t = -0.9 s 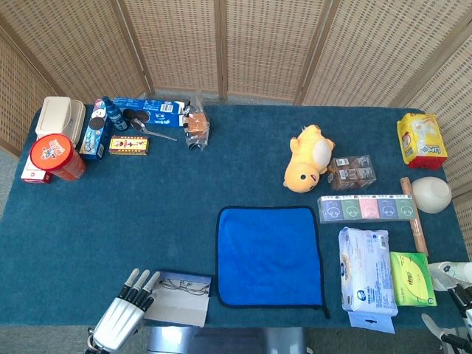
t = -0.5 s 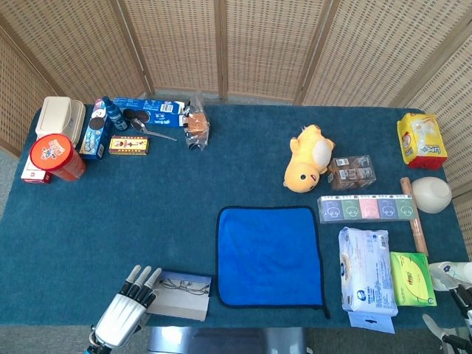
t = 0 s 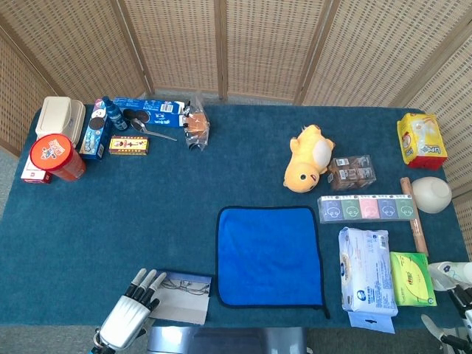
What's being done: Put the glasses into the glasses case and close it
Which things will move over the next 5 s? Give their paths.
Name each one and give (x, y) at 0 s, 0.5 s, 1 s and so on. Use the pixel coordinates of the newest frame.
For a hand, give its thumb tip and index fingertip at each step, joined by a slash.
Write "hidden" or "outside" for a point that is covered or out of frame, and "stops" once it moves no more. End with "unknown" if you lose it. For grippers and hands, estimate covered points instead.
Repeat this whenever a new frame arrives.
dark blue glasses case: (177, 297) (174, 294) (173, 291) (173, 289) (174, 287) stops
left robot hand: (154, 317)/(165, 273) (149, 308)/(156, 267) (146, 298)/(149, 258) (147, 289)/(148, 249) (150, 281)/(151, 238) (154, 274)/(153, 231) (154, 269)/(151, 227) (157, 277)/(152, 232) (151, 292)/(160, 253) (152, 297)/(168, 260) (167, 298)/(184, 263)
right robot hand: (422, 315)/(437, 271) (421, 315)/(436, 271) (422, 316)/(436, 271) (423, 316)/(439, 271) (425, 317)/(440, 272) (427, 318)/(439, 271) (426, 316)/(437, 270) (425, 313)/(435, 268) (427, 308)/(435, 262) (432, 309)/(439, 262) (434, 310)/(443, 264)

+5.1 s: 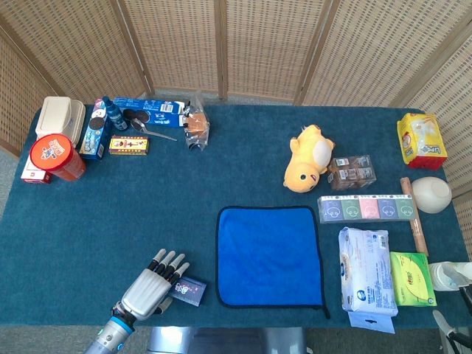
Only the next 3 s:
dark blue glasses case: (175, 285) (175, 282) (170, 263) (169, 246) stops
left robot hand: (171, 299)/(188, 264) (176, 294)/(188, 249) (171, 273)/(181, 228) (170, 258)/(177, 214) (165, 258)/(174, 218) (129, 274)/(132, 232) (88, 296)/(81, 252)
right robot hand: (434, 310)/(444, 264) (436, 311)/(445, 265) (435, 311)/(445, 264) (434, 309)/(444, 262) (434, 306)/(442, 259) (434, 297)/(441, 251) (432, 287)/(438, 242)

